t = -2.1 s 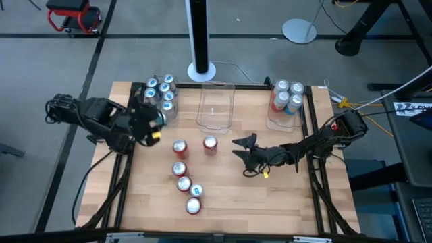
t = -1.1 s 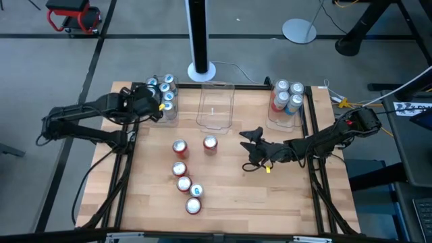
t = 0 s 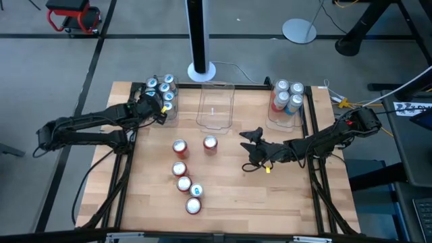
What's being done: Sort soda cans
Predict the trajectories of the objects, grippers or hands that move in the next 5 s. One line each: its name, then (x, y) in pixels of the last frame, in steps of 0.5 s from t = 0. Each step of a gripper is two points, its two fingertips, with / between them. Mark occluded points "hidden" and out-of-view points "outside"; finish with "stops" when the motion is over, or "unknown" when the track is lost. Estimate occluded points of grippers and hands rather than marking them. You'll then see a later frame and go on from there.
robot's left gripper: (150, 103)/(159, 107) (149, 99)/(161, 105) (164, 95)/(173, 105) (192, 138)/(189, 155) (201, 167)/(195, 183) (200, 178)/(196, 195) (199, 181)/(195, 197) (200, 181)/(196, 197) (202, 180)/(198, 196) (202, 180)/(199, 192) (201, 180)/(199, 192)

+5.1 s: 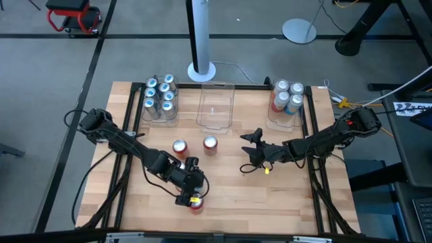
slim silver can with blue tab: (198, 190) (198, 189) hidden (169, 124) (166, 121) (160, 115) (155, 110) (155, 111) (158, 113) stops
robot's left gripper: (201, 180)/(199, 191) (203, 180)/(200, 192) (204, 170)/(202, 182) (185, 131)/(187, 144) (155, 104)/(163, 113) (147, 101)/(156, 108) (149, 100)/(158, 106) (150, 103)/(158, 109) (154, 108)/(162, 114) (155, 110)/(165, 115) (155, 107)/(166, 114)

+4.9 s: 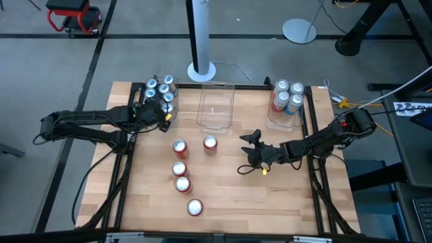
robot's left gripper: (155, 110)/(165, 116) (157, 99)/(168, 109) (172, 127)/(177, 139) (168, 118)/(175, 131) (167, 125)/(173, 138) (168, 129)/(173, 144) stops
robot's right gripper: (241, 147)/(240, 137) (241, 148)/(239, 137) (228, 150)/(229, 138) (211, 148)/(205, 135) (206, 152)/(202, 137) (210, 150)/(206, 136) (208, 151)/(204, 137) (206, 151)/(201, 138) (205, 149)/(200, 133) (206, 153)/(201, 136) (206, 150)/(201, 136)

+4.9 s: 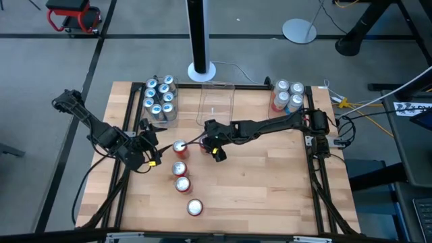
red soda can: (206, 145) (207, 139) (215, 109) (223, 96) (225, 92) stops
robot's left gripper: (168, 129)/(173, 144) (168, 129)/(173, 144) (168, 129)/(173, 144) (168, 129)/(173, 144) (168, 129)/(173, 144) (168, 129)/(173, 144) (168, 129)/(173, 144) (168, 130)/(173, 144) (168, 151)/(170, 165) (158, 169)/(156, 184) (155, 172)/(152, 188)
robot's right gripper: (206, 151)/(201, 136) (206, 145)/(202, 131) (213, 117)/(212, 102) (222, 96)/(223, 83) (222, 96)/(224, 84) (221, 97)/(223, 82) (223, 91)/(225, 75) (213, 130)/(207, 113) (213, 180)/(203, 166) (202, 212)/(188, 201) (194, 220)/(180, 205)

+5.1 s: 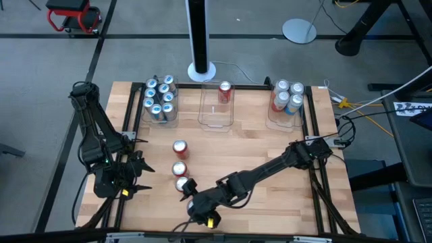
red soda can: (195, 207) (195, 207) (195, 207) (198, 202) (203, 195) (211, 144) (214, 112) (217, 106) stops
robot's right gripper: (193, 219)/(180, 203) (199, 216)/(188, 199) (196, 219)/(186, 202) (194, 217)/(186, 205) (201, 203)/(193, 190) (209, 152)/(203, 139) (214, 117)/(210, 104) (215, 108)/(214, 96) (218, 108)/(216, 97) (218, 106)/(217, 93) (219, 104)/(218, 90)

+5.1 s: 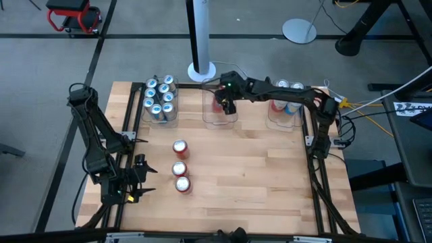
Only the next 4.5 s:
robot's left gripper: (158, 173)/(156, 189) (158, 173)/(156, 189) (158, 173)/(156, 189) (158, 173)/(156, 189) (160, 175)/(158, 190) (176, 155)/(179, 169) (178, 135)/(184, 147) (179, 140)/(185, 151) stops
robot's right gripper: (218, 103)/(216, 88) (218, 104)/(215, 89) (219, 113)/(213, 101) (205, 135)/(200, 129) (199, 175)/(190, 165) (219, 195)/(214, 186) (234, 198)/(234, 189) stops

